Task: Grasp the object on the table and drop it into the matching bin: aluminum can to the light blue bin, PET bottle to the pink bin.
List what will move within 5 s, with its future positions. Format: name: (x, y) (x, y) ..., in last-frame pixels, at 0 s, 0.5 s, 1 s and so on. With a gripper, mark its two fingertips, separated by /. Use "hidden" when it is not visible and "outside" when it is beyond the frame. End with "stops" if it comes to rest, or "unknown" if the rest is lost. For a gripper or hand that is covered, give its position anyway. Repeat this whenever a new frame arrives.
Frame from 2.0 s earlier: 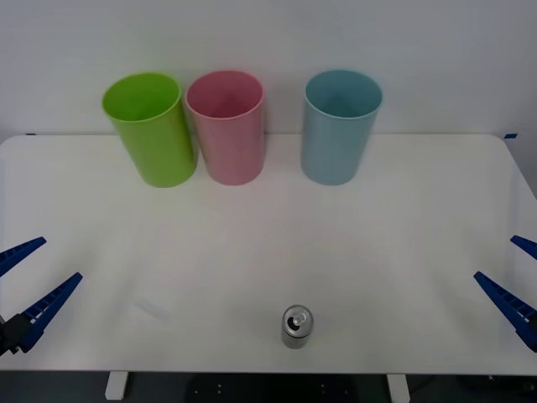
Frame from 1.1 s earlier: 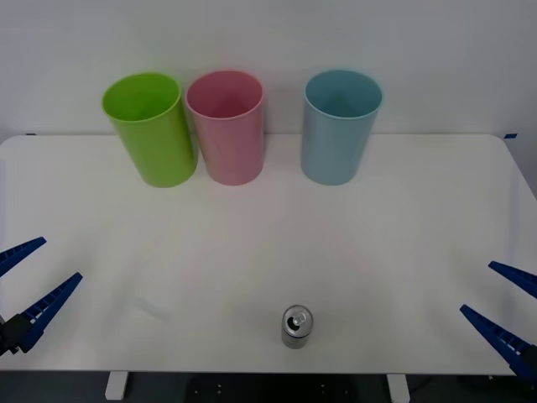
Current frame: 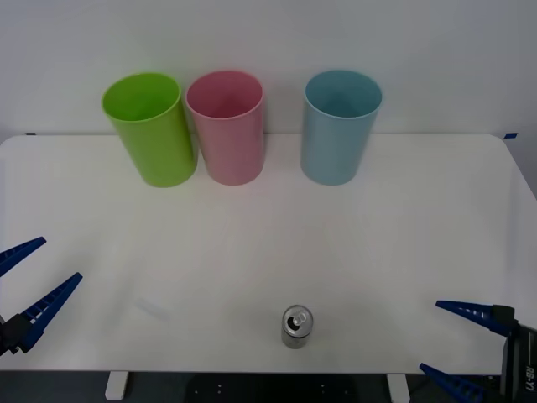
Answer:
aluminum can: (297, 327) (297, 327) (297, 327) (297, 327) (297, 327) (297, 327) (298, 326) (296, 323) (300, 312) (314, 294) (342, 253)
robot's right gripper: (424, 365)/(438, 307) (383, 369)/(398, 312) (341, 364)/(360, 309) (311, 357)/(332, 304) (290, 349)/(314, 297) (274, 346)/(299, 296) (274, 338)/(293, 301) (282, 317)/(283, 314) (282, 306)/(284, 303) (300, 284)/(302, 282) (330, 239)/(332, 236)

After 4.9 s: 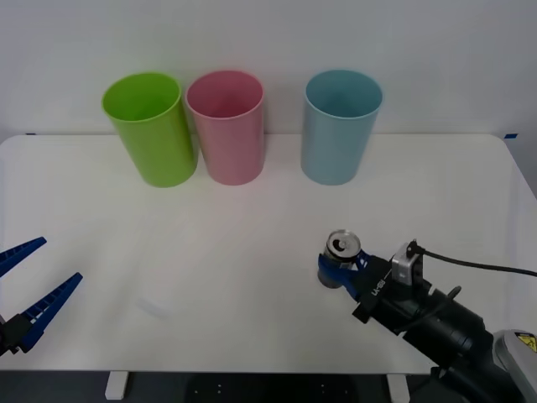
aluminum can: (338, 259) (367, 218) (389, 178) (401, 127) (401, 85) (383, 66) (368, 51) (359, 52) (346, 84) hidden hidden
robot's right gripper: (325, 246)/(327, 243) (354, 203)/(356, 201) (374, 162)/(377, 160) (387, 108)/(390, 107) (390, 64)/(393, 63) (375, 46)/(377, 45) (353, 39)/(356, 38) (346, 42)/(354, 41) (327, 45)/(371, 39) (331, 49)/(375, 42) (347, 73)/(389, 58)

